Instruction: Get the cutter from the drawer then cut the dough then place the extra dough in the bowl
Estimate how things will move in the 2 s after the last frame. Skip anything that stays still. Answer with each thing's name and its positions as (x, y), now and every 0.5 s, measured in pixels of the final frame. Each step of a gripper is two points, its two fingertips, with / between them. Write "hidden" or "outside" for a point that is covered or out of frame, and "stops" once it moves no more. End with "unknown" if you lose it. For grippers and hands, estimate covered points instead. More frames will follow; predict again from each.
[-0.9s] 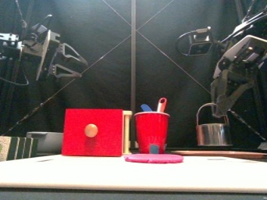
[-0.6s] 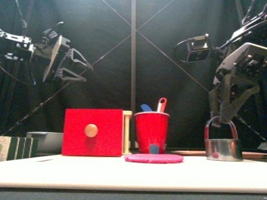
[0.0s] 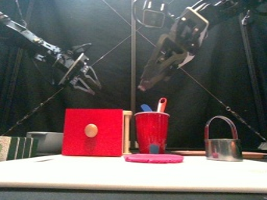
left gripper: (101, 89)/(95, 94) (107, 105)/(102, 107) (109, 110)/(104, 111) stops
right gripper: (139, 88)/(144, 91) (109, 96)/(114, 98) (82, 126)/(87, 129) (78, 137)/(83, 140) (84, 138)/(88, 140)

